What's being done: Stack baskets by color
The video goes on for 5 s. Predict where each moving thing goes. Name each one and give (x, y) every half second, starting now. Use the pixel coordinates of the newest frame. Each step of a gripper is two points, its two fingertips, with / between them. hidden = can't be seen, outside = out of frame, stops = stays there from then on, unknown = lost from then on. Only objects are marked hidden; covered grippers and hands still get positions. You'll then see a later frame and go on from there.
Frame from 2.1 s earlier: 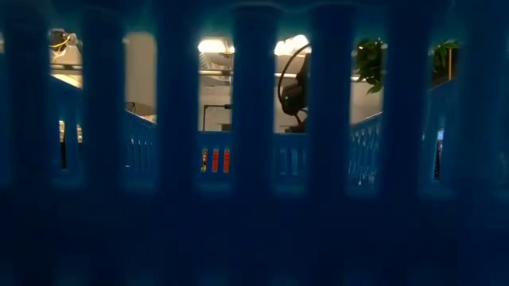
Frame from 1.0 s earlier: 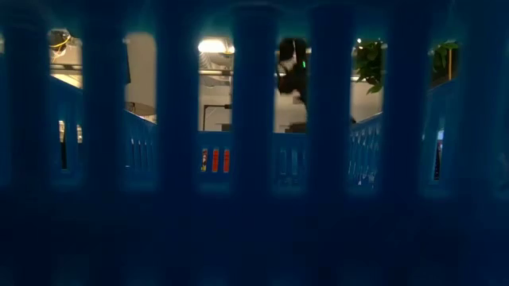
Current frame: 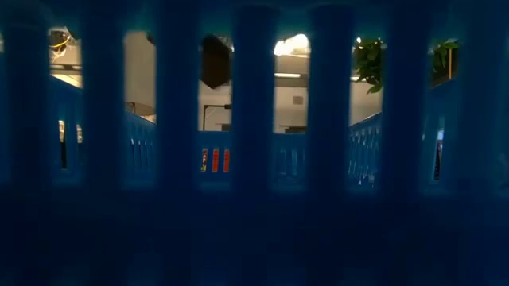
black slotted basket: (195, 57) (167, 66) (160, 90) (149, 127) (137, 149) (137, 149) (137, 149) hidden hidden hidden hidden
left gripper: outside outside outside outside outside (19, 63)/(44, 59) (18, 81)/(47, 78) (28, 111)/(64, 111) (28, 127)/(64, 123) (32, 139)/(64, 135) (40, 147)/(64, 145)
right gripper: (169, 46)/(175, 48) (154, 57)/(160, 59) (166, 84)/(172, 85) (175, 116)/(181, 118) (164, 105)/(186, 116) (165, 48)/(188, 52) outside outside outside outside outside

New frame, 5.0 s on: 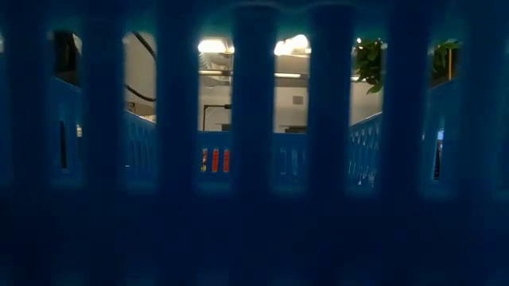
black slotted basket: (60, 155) (60, 155) (60, 151) (87, 103) (115, 98) (117, 112) (114, 121) (114, 122) (114, 123) (117, 140) (118, 145)
left gripper: (40, 147)/(64, 145) (46, 148)/(56, 148) (49, 145)/(56, 145) (81, 94)/(87, 94) (140, 88)/(147, 88) (156, 102)/(163, 101) (159, 94)/(177, 90) (160, 78)/(183, 72) (156, 100)/(175, 94) (157, 90)/(175, 85) (161, 57)/(178, 52)

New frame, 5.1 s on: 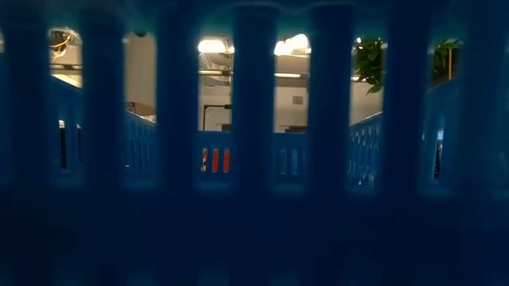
black slotted basket: hidden hidden hidden hidden hidden hidden hidden hidden (168, 142) (209, 100) (288, 104)
black slotted basket: (118, 145) (118, 145) (118, 145) (118, 145) (118, 145) (118, 145) (118, 145) (135, 145) (168, 138) (208, 94) (288, 99)
right gripper: outside outside (171, 44)/(192, 48) (169, 99)/(190, 105) (170, 126)/(191, 131) (175, 138)/(199, 142) (179, 150)/(203, 153) (187, 153)/(202, 154) (202, 145)/(208, 145) (232, 95)/(238, 95) (292, 94)/(299, 94)

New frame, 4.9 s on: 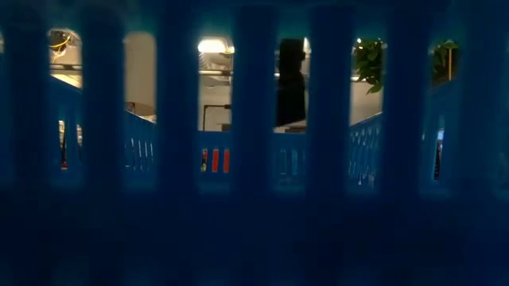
black slotted basket: (285, 101) (298, 126) (302, 146) hidden hidden hidden hidden hidden hidden hidden hidden
black slotted basket: (285, 95) (298, 122) (302, 141) hidden hidden hidden hidden hidden hidden hidden hidden
right gripper: (291, 91)/(297, 91) (297, 115)/(304, 115) (293, 139)/(304, 139) (288, 150)/(311, 150) (286, 155)/(314, 155) (285, 135)/(317, 129) (317, 60)/(338, 57) outside outside outside outside

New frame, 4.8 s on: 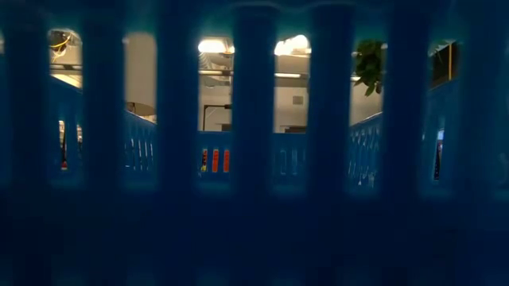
blue slotted basket: hidden hidden hidden hidden hidden hidden (22, 59) (62, 71) (100, 105) (111, 135) (115, 157)
left gripper: outside outside outside outside outside outside (40, 47)/(46, 50) (84, 64)/(90, 66) (117, 101)/(124, 103) (126, 127)/(136, 130) (127, 145)/(146, 148)

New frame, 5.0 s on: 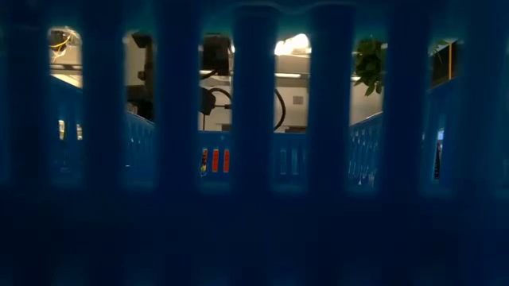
left gripper: (127, 145)/(146, 148) (139, 74)/(203, 100) outside outside outside outside outside outside outside outside outside
right gripper: outside outside outside outside (302, 46)/(358, 49) (302, 81)/(349, 79) (307, 101)/(354, 95) (315, 111)/(367, 101) (322, 120)/(378, 107) (310, 134)/(360, 125) (301, 145)/(346, 139)

